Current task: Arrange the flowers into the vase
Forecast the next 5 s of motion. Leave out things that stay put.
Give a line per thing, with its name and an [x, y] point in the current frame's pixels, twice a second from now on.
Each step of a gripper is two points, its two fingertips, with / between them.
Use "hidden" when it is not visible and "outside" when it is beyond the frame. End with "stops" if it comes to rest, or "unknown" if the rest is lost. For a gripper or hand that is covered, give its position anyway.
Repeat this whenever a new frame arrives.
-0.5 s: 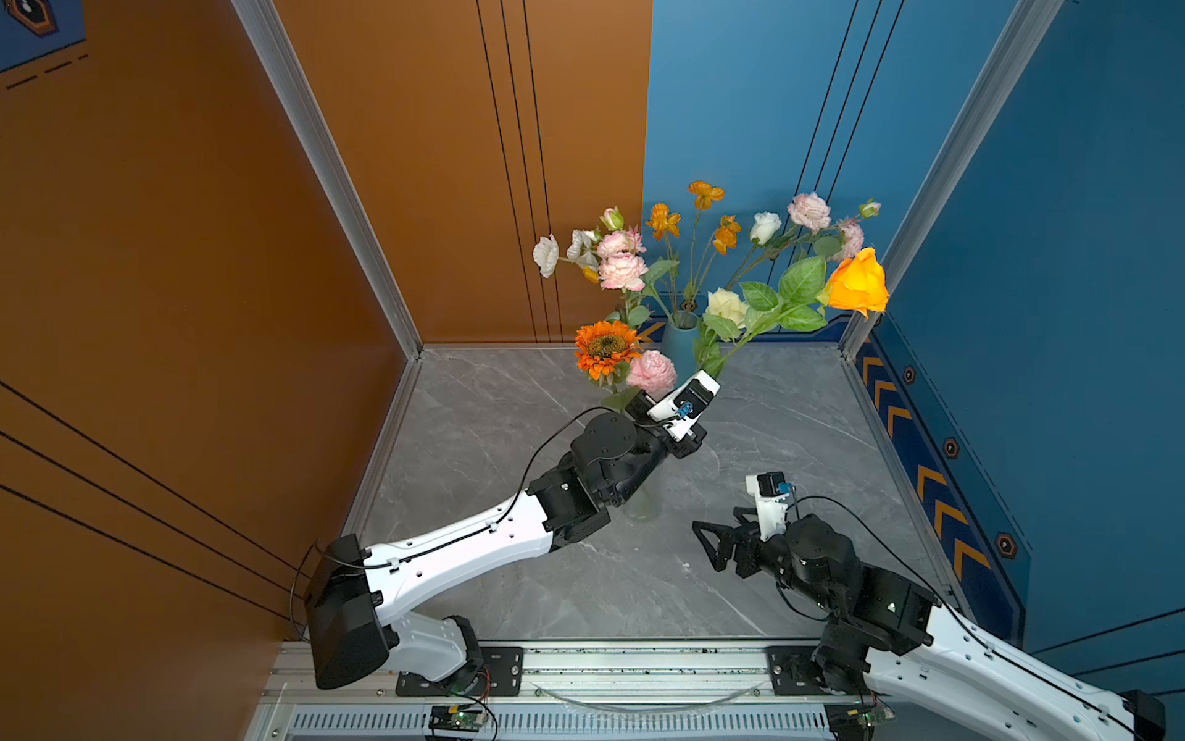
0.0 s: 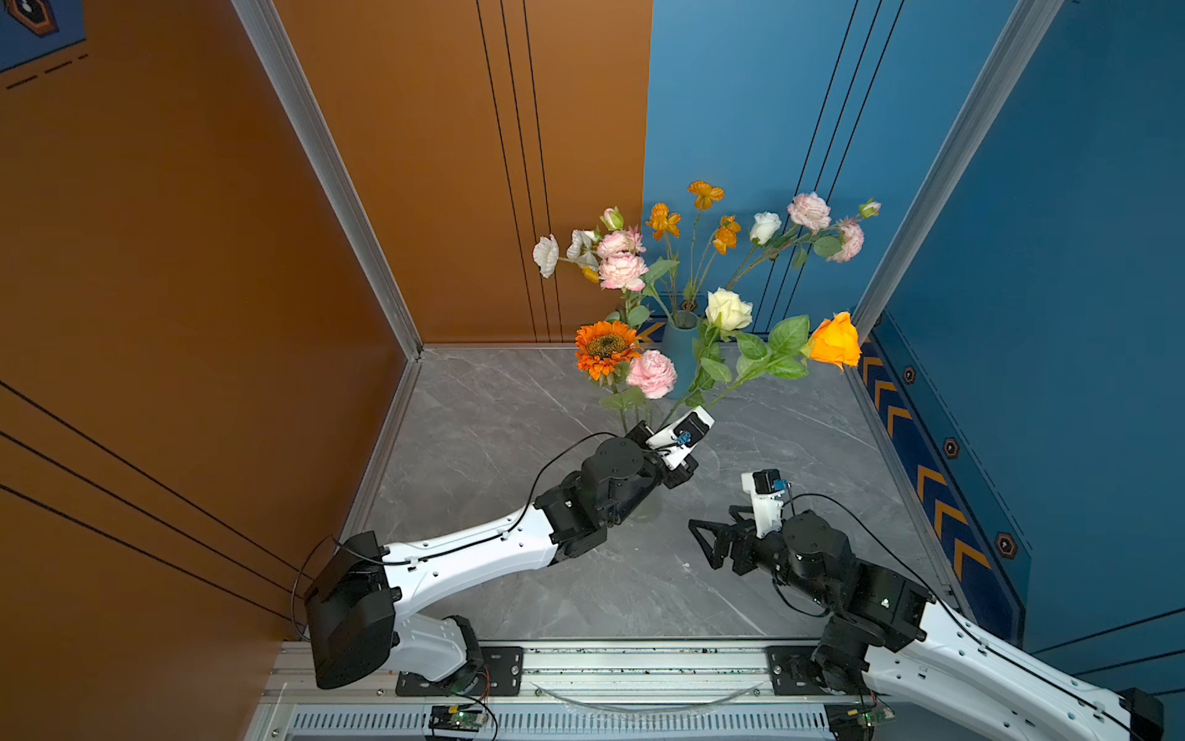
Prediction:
yellow-orange rose: [763, 367] [756, 380] [749, 394] [748, 396] [748, 396] [748, 396] [746, 395] [746, 381] [760, 340] [638, 279] [532, 220]
clear glass vase: [643, 482] [643, 482] [643, 482] [643, 482] [643, 482] [643, 482] [641, 479] [634, 468] [607, 424] [527, 365] [483, 347]
orange sunflower: [615, 378] [617, 380] [620, 381] [620, 382] [620, 382] [620, 382] [613, 374] [605, 353] [578, 278] [464, 213] [381, 233]
single pink flower: [650, 404] [652, 406] [653, 407] [654, 408] [654, 408] [654, 408] [650, 404] [644, 388] [628, 329] [532, 257] [460, 246]
cream rose: [705, 359] [710, 362] [714, 364] [715, 365] [715, 365] [715, 365] [714, 364] [717, 349] [734, 291] [628, 224] [518, 201]
pink multi-bloom flower stem: [628, 315] [628, 315] [628, 315] [628, 315] [628, 315] [628, 315] [627, 313] [630, 288] [636, 185] [518, 134] [416, 164]
robot's left gripper: [694, 416]/[695, 417] [670, 432]/[676, 438] [652, 425]/[675, 449] [604, 439]/[646, 482] [604, 475]/[641, 510] [630, 449]/[666, 482] [643, 441]/[667, 463] [631, 432]/[653, 456] [609, 379]/[638, 410] [496, 313]/[539, 325] [446, 325]/[484, 320]
robot's right gripper: [690, 524]/[728, 511] [688, 520]/[726, 507] [680, 517]/[719, 501] [675, 523]/[713, 500] [672, 538]/[707, 508] [679, 542]/[713, 511] [679, 539]/[714, 510] [678, 533]/[715, 506] [667, 533]/[702, 506] [651, 527]/[684, 496] [633, 532]/[666, 498]

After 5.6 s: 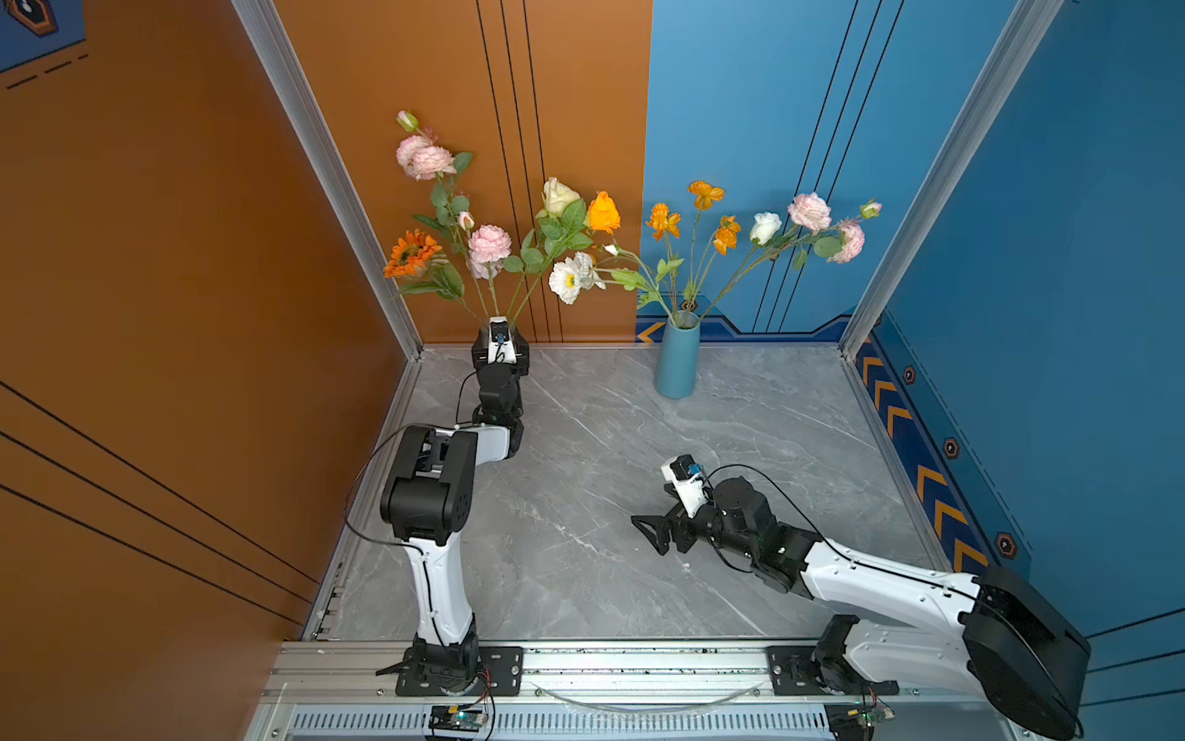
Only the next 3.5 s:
yellow-orange rose: [557, 261] [556, 266] [551, 265] [540, 273] stops
orange sunflower: [435, 282] [447, 297] [447, 303] [435, 312] [429, 319] stops
single pink flower: [492, 278] [496, 284] [495, 288] [483, 298] stops
cream rose: [544, 245] [543, 251] [537, 253] [523, 255] stops
pink multi-bloom flower stem: [446, 209] [452, 221] [447, 229] [425, 239] [413, 244] stops
robot's left gripper: [483, 329]/[515, 327] [490, 326]/[519, 322] [487, 336]/[516, 330] [477, 337]/[518, 326] [480, 366]/[521, 353] [490, 394]/[534, 381] [460, 432]/[512, 420] [453, 465]/[500, 461]
robot's right gripper: [633, 519]/[664, 489] [640, 507]/[672, 481] [641, 507]/[672, 482] [642, 507]/[672, 482] [647, 502]/[678, 476] [680, 503]/[715, 483] [747, 479]/[791, 481] [781, 462]/[828, 473]

